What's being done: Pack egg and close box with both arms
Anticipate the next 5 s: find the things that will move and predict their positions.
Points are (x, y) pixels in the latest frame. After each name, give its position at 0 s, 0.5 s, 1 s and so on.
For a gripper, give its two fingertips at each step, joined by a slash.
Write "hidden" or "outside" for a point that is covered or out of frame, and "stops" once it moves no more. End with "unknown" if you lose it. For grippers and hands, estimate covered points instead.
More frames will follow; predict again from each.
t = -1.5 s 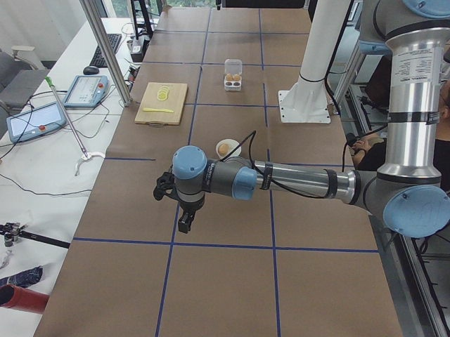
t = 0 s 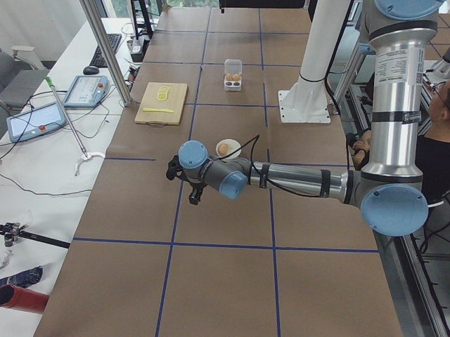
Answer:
robot's left gripper: (199, 199)/(207, 179) (209, 163)/(207, 144) (216, 153)/(209, 138) (225, 152)/(218, 141) (230, 152)/(223, 142) (231, 151)/(225, 142) (231, 151)/(225, 142) (232, 152)/(225, 143) (232, 154)/(225, 145) stops

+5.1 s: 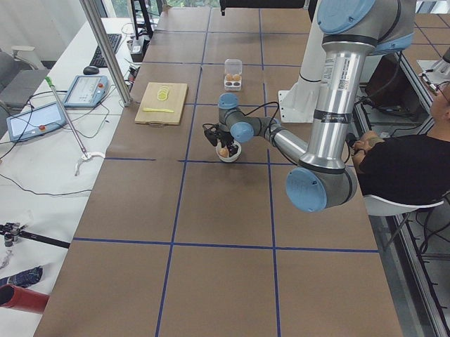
brown egg: (224, 151) (224, 152) (224, 152) (224, 152) (223, 152) (223, 151) (221, 134) (219, 112) (217, 93) hidden hidden
robot's left gripper: (231, 157)/(224, 148) (230, 158)/(223, 150) (229, 159)/(223, 151) (229, 159)/(223, 151) (229, 158)/(224, 152) (228, 156)/(224, 150) (230, 146)/(225, 140) (224, 124)/(220, 117) (222, 97)/(219, 90) (227, 82)/(224, 75) (232, 80)/(230, 74)

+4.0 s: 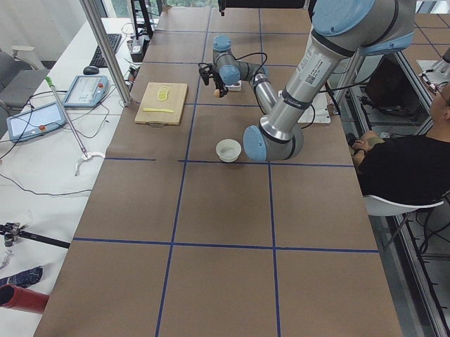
brown egg: (217, 93) hidden hidden hidden (229, 80) (229, 82) hidden hidden hidden hidden hidden
robot's left gripper: (222, 98)/(219, 92) (226, 82)/(223, 76) (232, 80)/(229, 74) (234, 81)/(231, 75) (233, 82)/(230, 75) (233, 84)/(228, 72) (222, 92)/(219, 79) (204, 105)/(203, 90) (189, 111)/(190, 96) (181, 132)/(185, 117) (175, 167)/(183, 152)
robot's right gripper: (224, 17)/(222, 13) (224, 19)/(222, 15) (224, 19)/(222, 16) (224, 20)/(222, 16) (224, 20)/(222, 16) (224, 20)/(222, 16) (223, 29)/(222, 25) (223, 54)/(224, 50) (231, 77)/(233, 74) (226, 71)/(229, 67) (217, 41)/(220, 38)

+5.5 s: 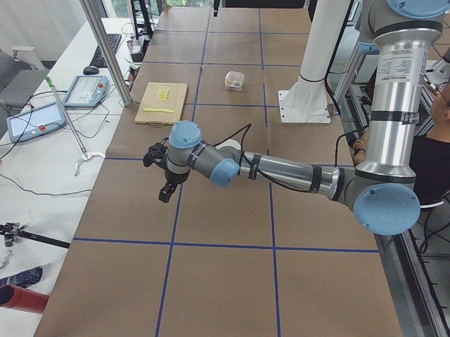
robot's left gripper: (167, 199)/(179, 183) (173, 222)/(184, 202) (192, 236)/(199, 213) (199, 227)/(203, 203) (199, 228)/(203, 204) (197, 233)/(204, 209) (201, 237)/(209, 213) (208, 246)/(216, 222) (204, 245)/(212, 220) (200, 243)/(208, 218) (199, 244)/(207, 219)
robot's right gripper: (216, 19)/(217, 16) (219, 10)/(218, 5) stops

